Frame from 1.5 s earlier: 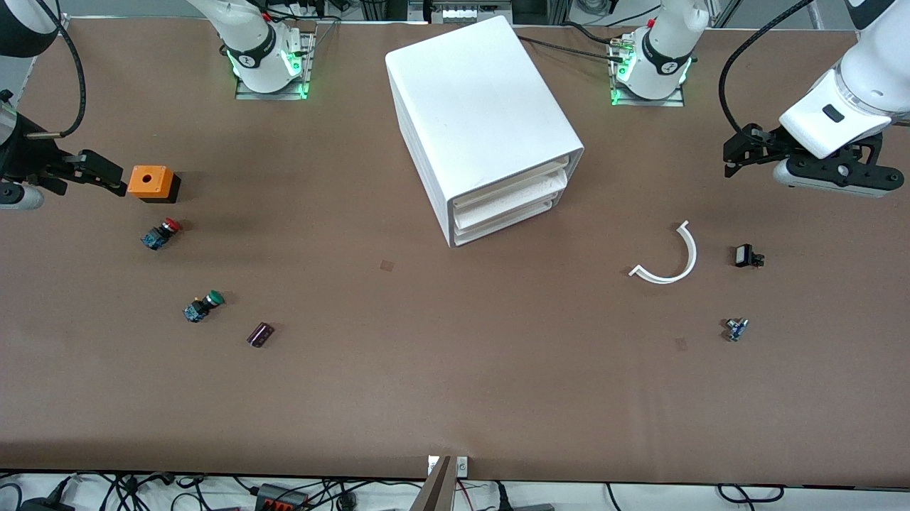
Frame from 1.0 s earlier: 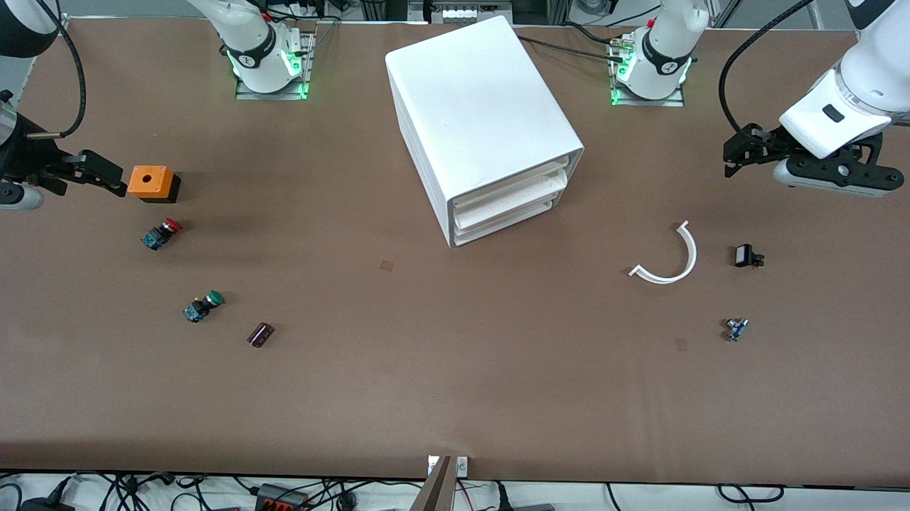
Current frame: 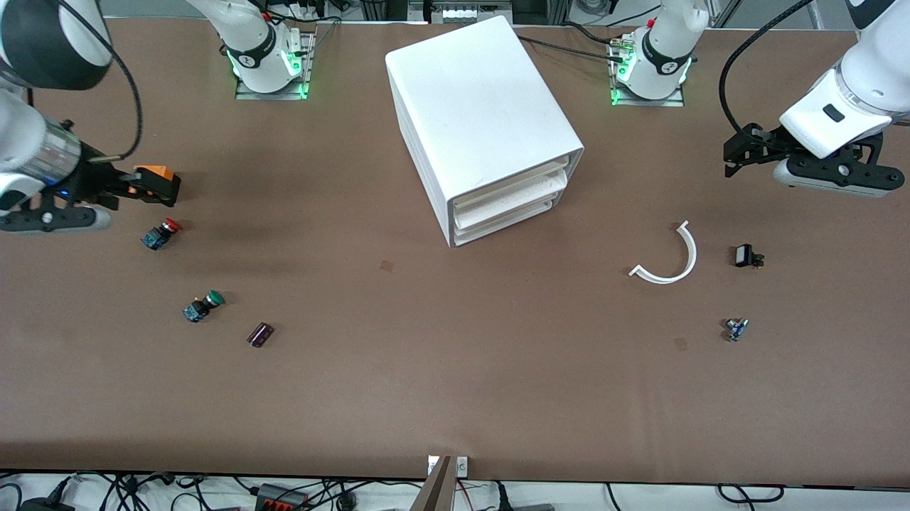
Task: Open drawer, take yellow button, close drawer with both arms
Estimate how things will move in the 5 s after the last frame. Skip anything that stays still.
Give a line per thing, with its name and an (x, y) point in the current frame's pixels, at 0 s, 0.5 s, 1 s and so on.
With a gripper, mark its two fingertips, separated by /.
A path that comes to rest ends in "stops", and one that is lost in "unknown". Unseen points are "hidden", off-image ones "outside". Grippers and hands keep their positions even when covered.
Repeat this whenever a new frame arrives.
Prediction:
white drawer: (485, 138) (485, 138) (485, 138) (485, 138) (485, 138) (485, 138) (487, 141) (493, 152) (499, 163) (513, 188) (518, 196)
yellow push button: hidden hidden hidden hidden hidden hidden hidden hidden (506, 183) (517, 208) (520, 217)
robot's left gripper: (728, 173)/(786, 182) (728, 173)/(786, 182) (720, 169)/(777, 178) (651, 173)/(693, 188) (583, 177)/(603, 198) (557, 187)/(561, 210) (536, 169)/(536, 188) (524, 167)/(524, 174) (533, 183)/(533, 186) (553, 224)/(553, 226) (562, 235)/(565, 250)
robot's right gripper: (117, 205)/(168, 202) (163, 220)/(211, 214) (185, 225)/(232, 218) (201, 232)/(250, 223) (244, 237)/(293, 226) (258, 237)/(305, 226) (286, 240)/(336, 226) (328, 242)/(379, 224) (377, 232)/(428, 212) (419, 235)/(467, 212) (463, 226)/(508, 200)

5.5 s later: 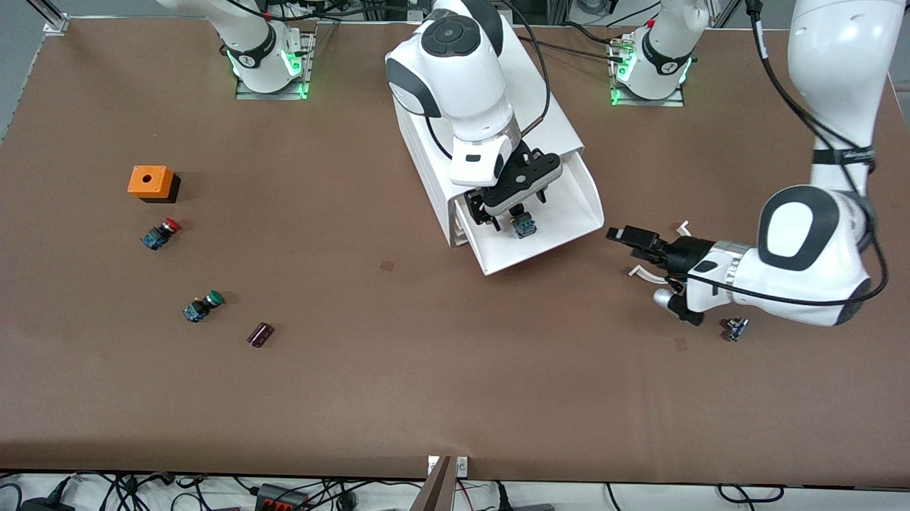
white drawer: (518, 196) (518, 196) (518, 196) (518, 196) (518, 196) (518, 196) (518, 196) (518, 196) (518, 196) (517, 195) (504, 172)
yellow push button: (520, 217) (520, 217) (520, 217) (520, 217) (520, 217) (524, 215) (528, 214) (498, 223) hidden (321, 279) (314, 274)
robot's left gripper: (607, 233)/(629, 250) (671, 237)/(715, 253) (704, 271)/(754, 278) (702, 275)/(752, 278) (699, 275)/(748, 278) (698, 275)/(747, 278) (696, 274)/(746, 278) (683, 278)/(730, 279) (617, 295)/(660, 284) (559, 284)/(600, 272) (531, 246)/(571, 234)
robot's right gripper: (498, 228)/(540, 202) (502, 236)/(541, 211) (502, 239)/(540, 215) (508, 238)/(540, 219) (511, 237)/(540, 221) (521, 231)/(538, 221) (529, 229)/(546, 218) (486, 239)/(506, 230) (363, 291)/(384, 287) (308, 297)/(327, 295) (297, 288)/(314, 287)

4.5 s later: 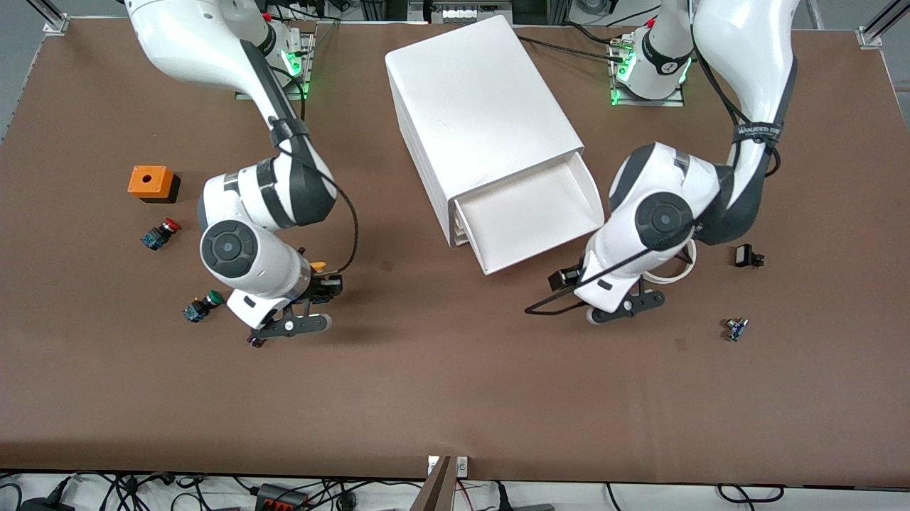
white drawer: (518, 196) (505, 173) (492, 150) (485, 138) stops
yellow push button: (321, 280) (314, 275) (307, 270) stops
robot's left gripper: (560, 285)/(601, 273) (531, 247)/(571, 235) (511, 212)/(552, 204) (504, 198)/(544, 190) (506, 197)/(546, 189) (560, 231)/(604, 222) (662, 230)/(715, 230) (743, 203)/(800, 209) (752, 174)/(809, 180) stops
robot's right gripper: (310, 297)/(329, 295) (297, 289)/(314, 288) (296, 279)/(312, 278) (285, 282)/(312, 280) (251, 282)/(294, 279) (200, 283)/(248, 283) (116, 254)/(165, 261) (38, 235)/(91, 242) (32, 224)/(90, 229) (29, 223)/(88, 229) (31, 217)/(90, 222)

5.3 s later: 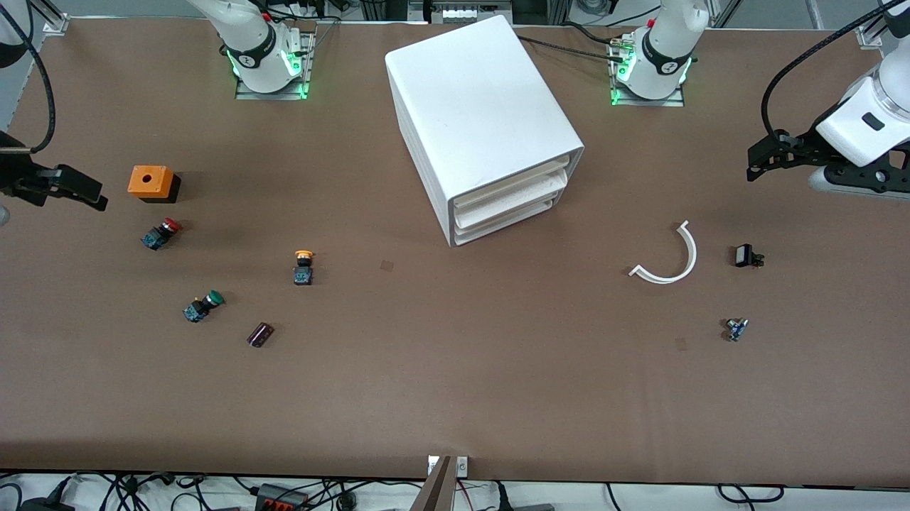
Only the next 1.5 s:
robot's right gripper: (46, 202)/(102, 206) (60, 194)/(115, 198) stops

